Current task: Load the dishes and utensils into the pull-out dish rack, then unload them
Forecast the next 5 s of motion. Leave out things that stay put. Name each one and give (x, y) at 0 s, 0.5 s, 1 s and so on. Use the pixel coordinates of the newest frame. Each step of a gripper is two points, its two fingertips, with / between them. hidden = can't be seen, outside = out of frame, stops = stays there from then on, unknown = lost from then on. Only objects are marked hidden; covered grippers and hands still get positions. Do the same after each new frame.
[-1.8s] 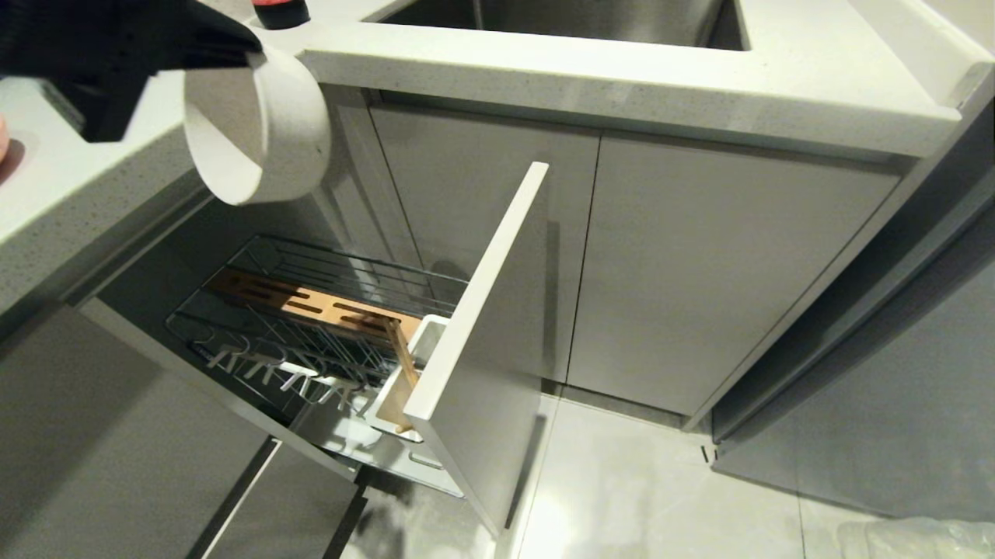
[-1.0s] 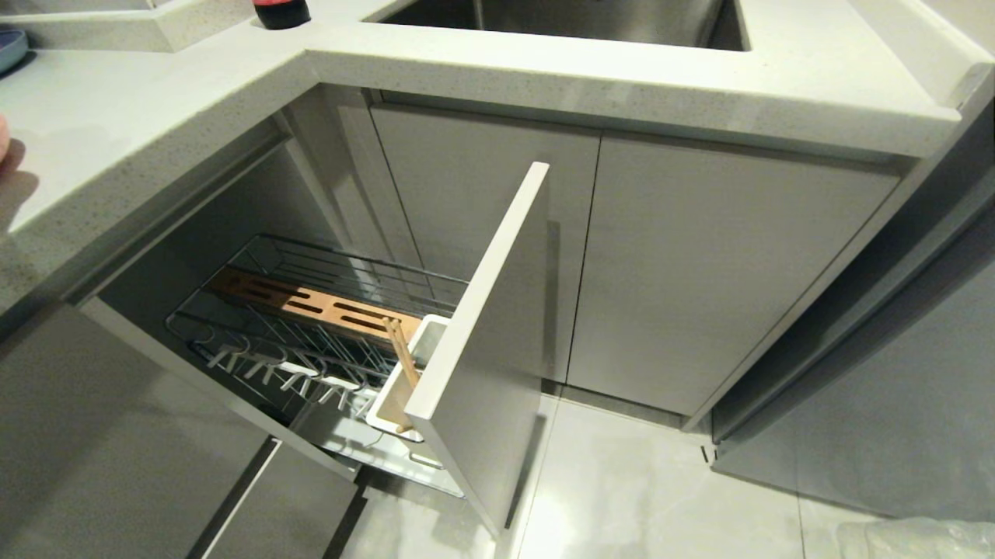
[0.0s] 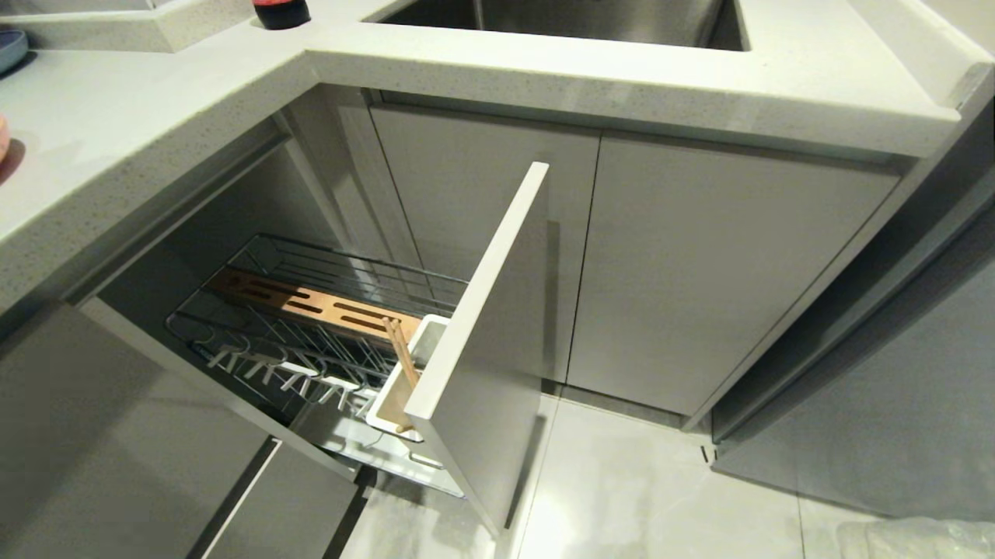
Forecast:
robot's left gripper: outside outside outside outside outside outside (199, 241)/(201, 240) (279, 347)/(281, 347) (284, 396)/(334, 393) (278, 379)/(354, 359) (314, 371)/(394, 351)

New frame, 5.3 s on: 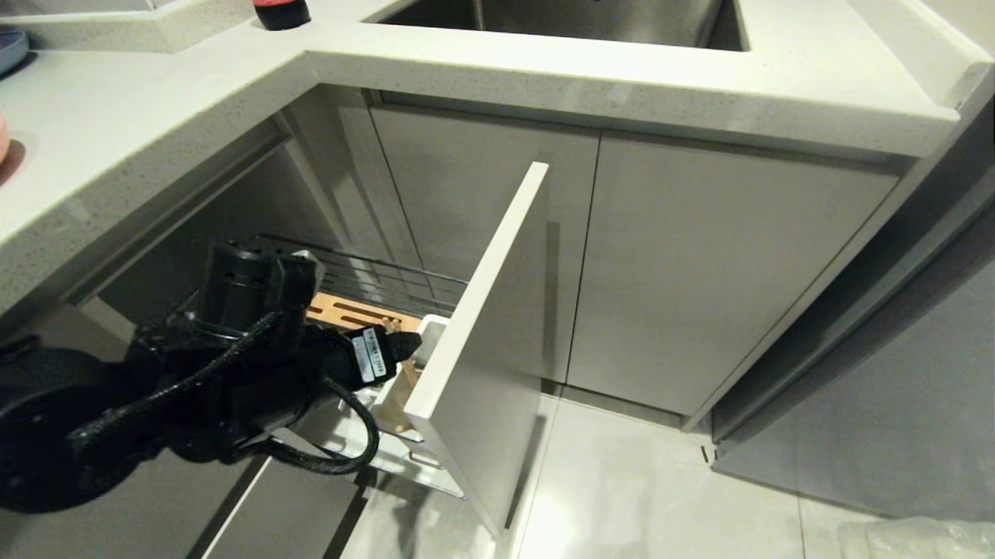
wooden chopstick: (412, 368) (412, 368) (413, 369) (414, 370) (415, 371) (376, 322) (338, 273) (288, 217) (81, 67) hidden hidden
robot's left gripper: (334, 364)/(412, 344) (354, 349)/(428, 331) (357, 350)/(427, 334) (390, 342)/(395, 341) (394, 339)/(400, 338) (375, 304)/(382, 302) (331, 238)/(339, 236) (210, 115)/(219, 112) outside stops

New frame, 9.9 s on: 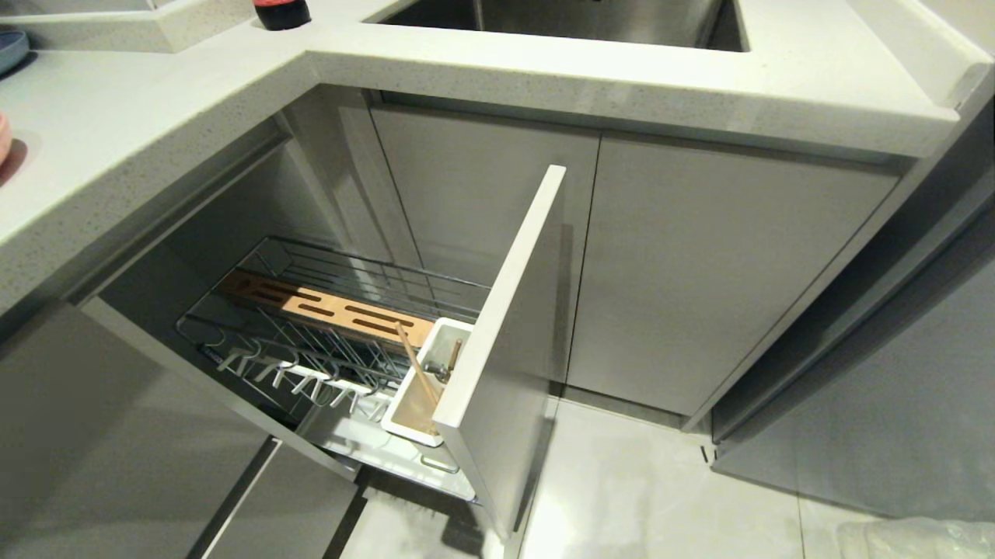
wooden chopstick: hidden hidden hidden hidden (62, 88) (91, 78) stops

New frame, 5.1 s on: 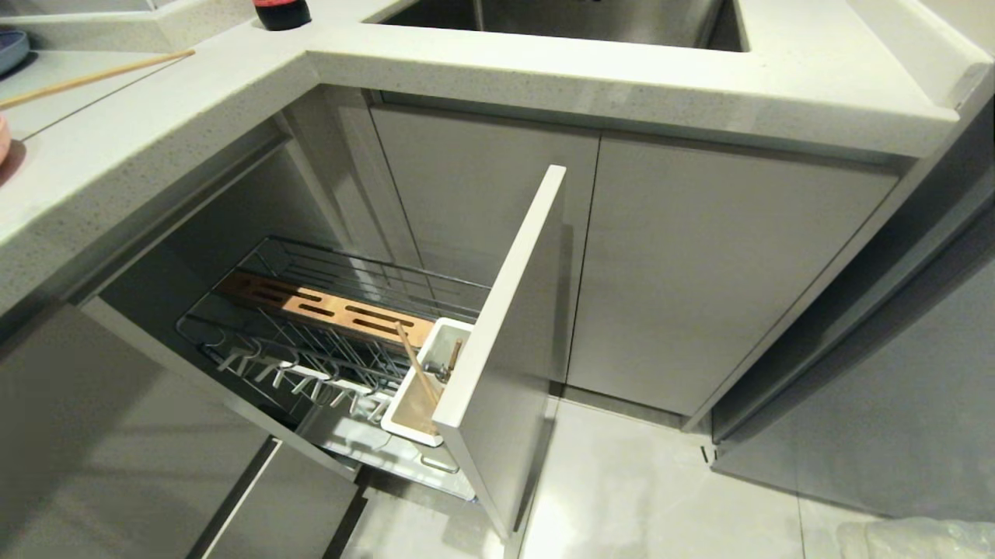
wooden chopstick: (421, 374) (421, 374) (421, 374) (421, 374) (421, 374) (421, 374) (421, 375) (421, 375) (412, 356) (350, 283) hidden
robot's left gripper: outside (143, 313)/(144, 313) (199, 434)/(208, 435) (235, 425)/(294, 432) (311, 379)/(386, 379) (346, 354)/(421, 341) (365, 348)/(413, 339) (393, 338)/(396, 338) (382, 307)/(386, 306) (313, 231)/(317, 229) outside

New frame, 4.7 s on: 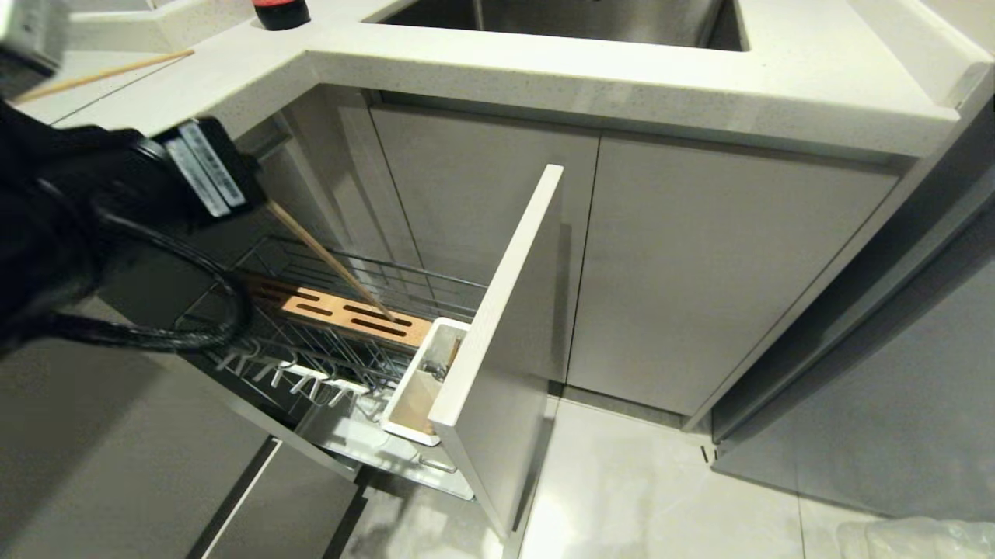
robot's left gripper: (251, 176)/(256, 175) outside outside outside outside outside outside outside outside outside outside

